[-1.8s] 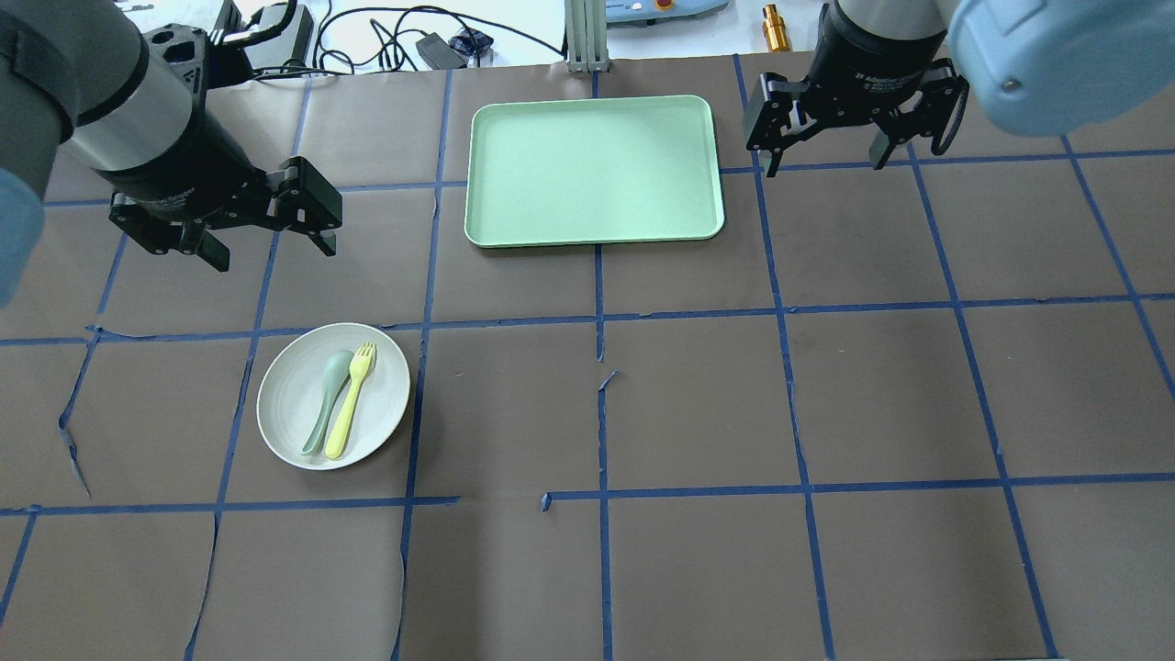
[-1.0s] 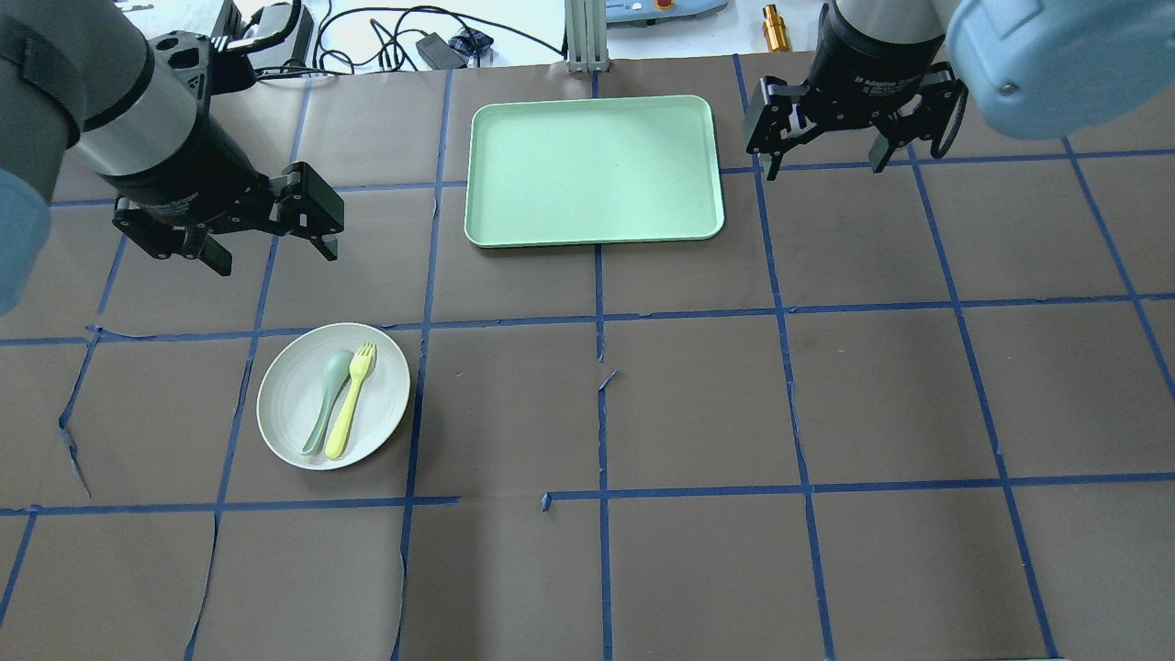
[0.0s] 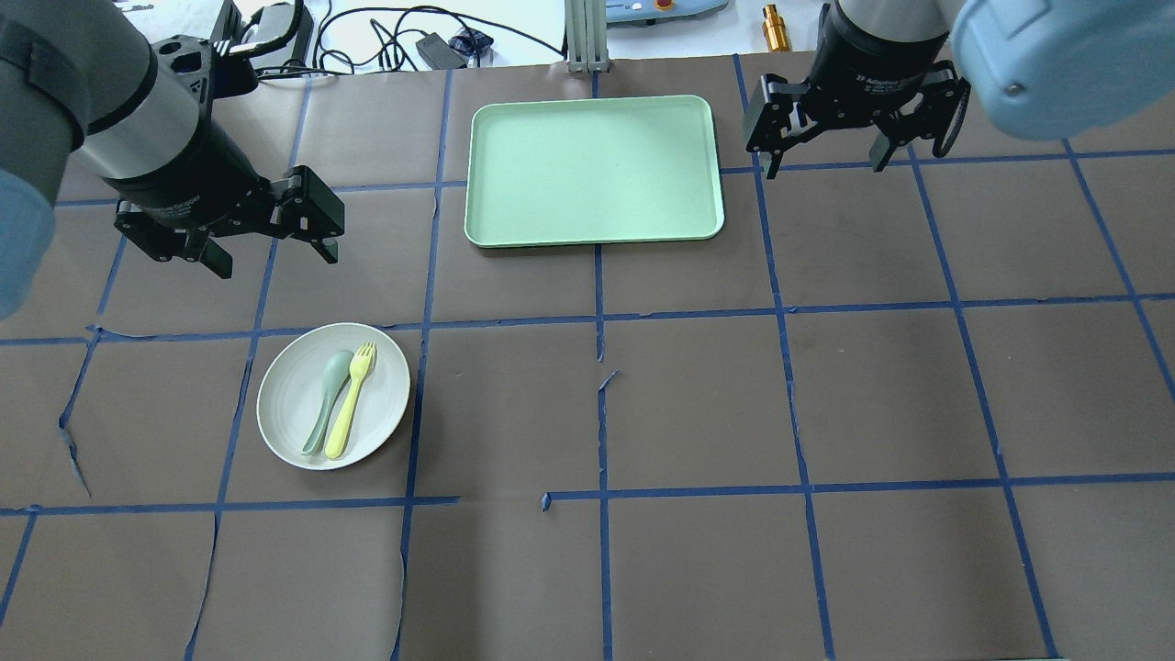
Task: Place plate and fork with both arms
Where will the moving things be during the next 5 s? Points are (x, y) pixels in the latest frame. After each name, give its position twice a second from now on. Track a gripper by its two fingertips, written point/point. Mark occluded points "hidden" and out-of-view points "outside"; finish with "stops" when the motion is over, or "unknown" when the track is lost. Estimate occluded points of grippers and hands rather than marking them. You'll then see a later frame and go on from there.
white round plate: (332, 395) (332, 395) (332, 395) (332, 395) (332, 395) (332, 395) (324, 402) (345, 346) (379, 283) (436, 219) (504, 169)
yellow plastic fork: (349, 400) (349, 400) (349, 400) (349, 400) (349, 400) (348, 401) (338, 407) (360, 353) (393, 290) (447, 227) (513, 178)
pale green spoon: (329, 398) (329, 398) (329, 398) (329, 398) (329, 398) (328, 399) (316, 405) (339, 350) (371, 289) (424, 228) (491, 178)
robot's left gripper: (235, 270)/(331, 255) (235, 269)/(331, 254) (226, 271)/(321, 257) (177, 328)/(251, 316) (208, 397)/(267, 390) (235, 414)/(279, 409) (257, 409)/(264, 409) (273, 366)/(276, 366) (302, 307)/(304, 306) (368, 240)/(371, 238) (437, 182)/(440, 181)
robot's right gripper: (775, 169)/(873, 163) (776, 188)/(874, 183) (775, 200)/(872, 194) stops

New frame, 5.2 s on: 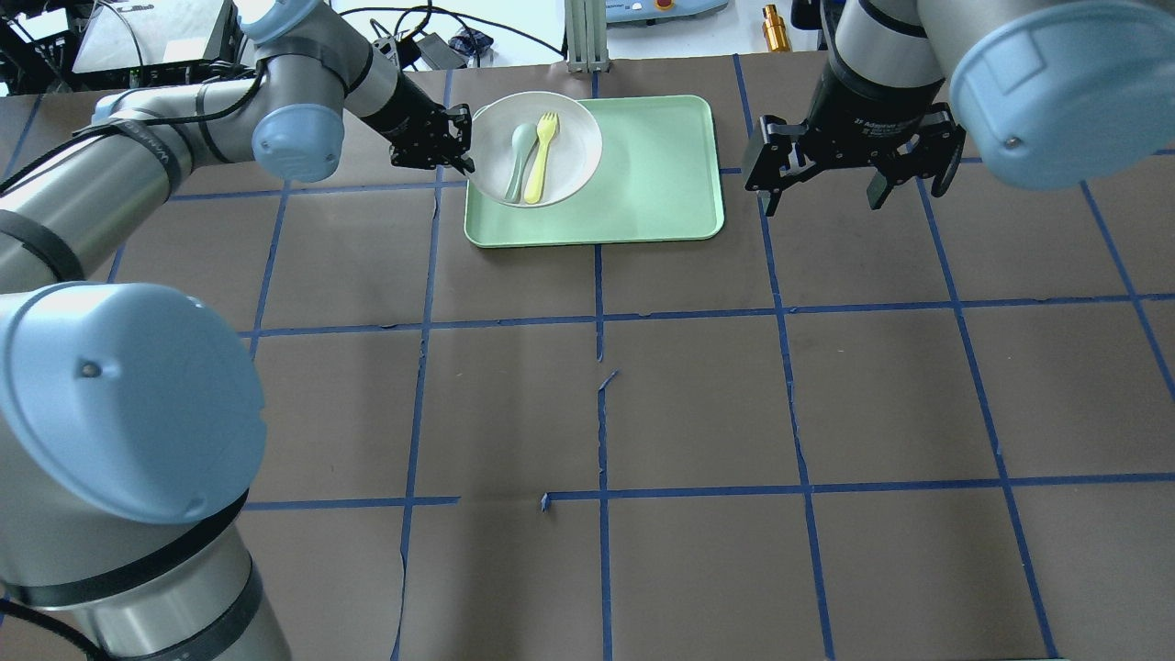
white round plate: (532, 149) (573, 142) (579, 146) stops
yellow plastic fork: (542, 158) (578, 151) (585, 154) stops
pale green spoon: (520, 158) (558, 153) (566, 157) stops
robot's left gripper: (467, 168)/(469, 167) (510, 165)/(512, 164) (522, 170)/(525, 168) (503, 186)/(530, 168) (424, 175)/(480, 146) (361, 160)/(438, 135) (334, 192)/(424, 169) (329, 208)/(420, 188) (332, 223)/(422, 204) stops
robot's right gripper: (774, 206)/(870, 200) (773, 206)/(870, 201) (774, 206)/(870, 201) (774, 206)/(870, 201) (773, 209)/(869, 204) (773, 211)/(869, 205) (774, 206)/(870, 201) (767, 188)/(862, 183) (703, 179)/(784, 170) (603, 132)/(665, 134) (584, 147)/(626, 149)

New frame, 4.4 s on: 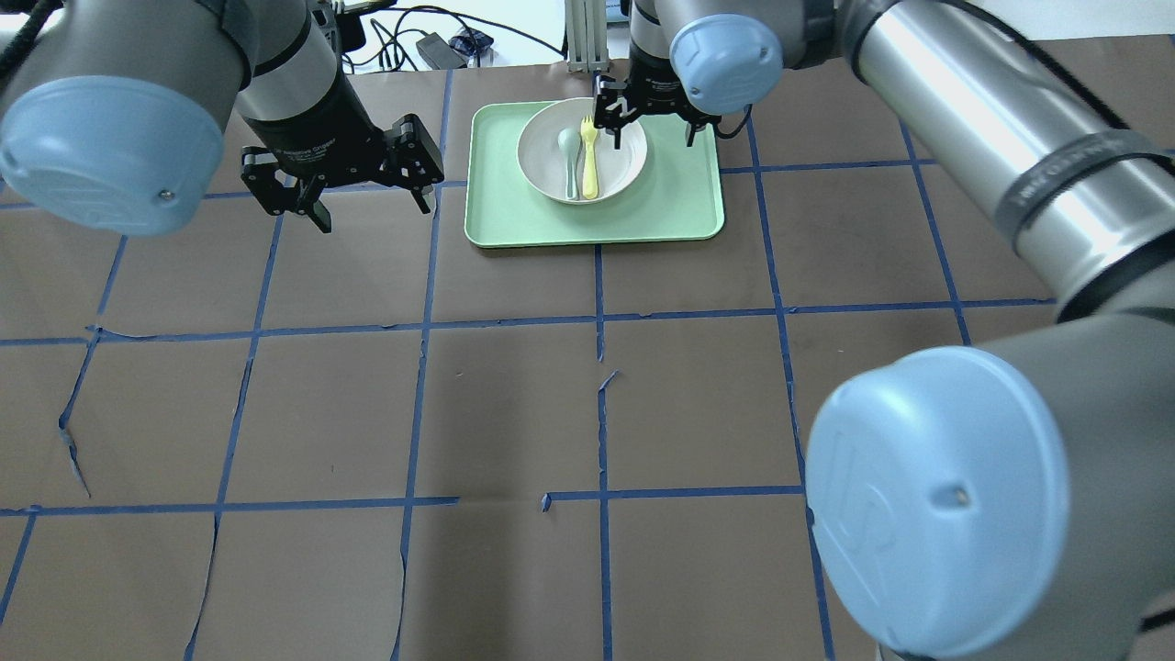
yellow plastic fork: (589, 158) (589, 158) (589, 158) (589, 158) (589, 158) (591, 157) (595, 154) (598, 143) (634, 148) (675, 156) (676, 157)
robot's right gripper: (623, 140)/(688, 138) (581, 142)/(630, 144) (591, 157)/(618, 158) (583, 167)/(608, 168) (584, 177)/(608, 177) (586, 178)/(608, 178) (593, 180)/(608, 180) (596, 163)/(611, 163) (651, 155)/(666, 155) (678, 176)/(693, 175) (672, 171)/(716, 168)

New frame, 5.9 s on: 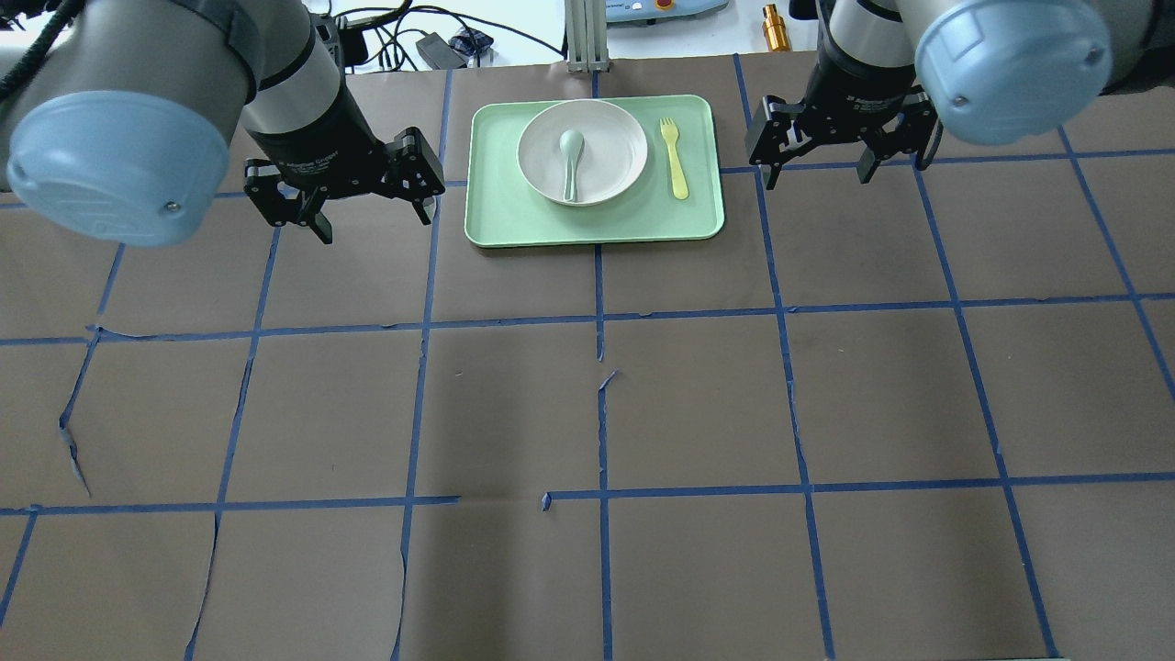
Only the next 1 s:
robot's right gripper: (774, 180)/(861, 174) (798, 200)/(893, 194) (799, 205)/(894, 199)

